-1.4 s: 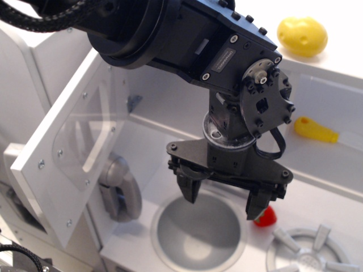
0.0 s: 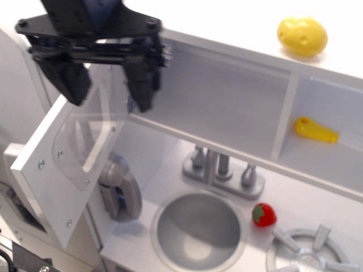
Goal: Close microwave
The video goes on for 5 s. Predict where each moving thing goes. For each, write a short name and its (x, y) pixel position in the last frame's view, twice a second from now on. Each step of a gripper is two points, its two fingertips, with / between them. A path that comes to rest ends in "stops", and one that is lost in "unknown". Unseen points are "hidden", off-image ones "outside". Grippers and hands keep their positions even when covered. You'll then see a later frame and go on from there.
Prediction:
white microwave door: (78, 135) (78, 135) (81, 135) (100, 135) (128, 132) (156, 130) (165, 127) (174, 123) (188, 112) (197, 102) (203, 94)
black robot gripper: (78, 104)/(144, 111) (39, 120)/(99, 127) (28, 133)/(92, 143) (47, 138)/(116, 151) (59, 142)/(124, 154) (71, 146)/(132, 157) (70, 145)/(124, 154) (111, 145)/(164, 151) (147, 139)/(199, 145) (168, 131)/(219, 134) (183, 126)/(232, 128)

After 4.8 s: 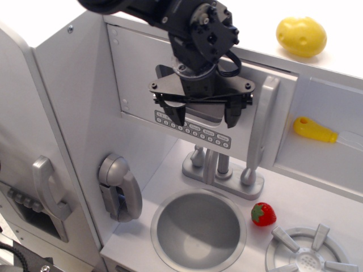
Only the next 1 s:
black robot gripper: (181, 125)/(230, 128) (186, 127)/(235, 129) (139, 163)/(188, 170)

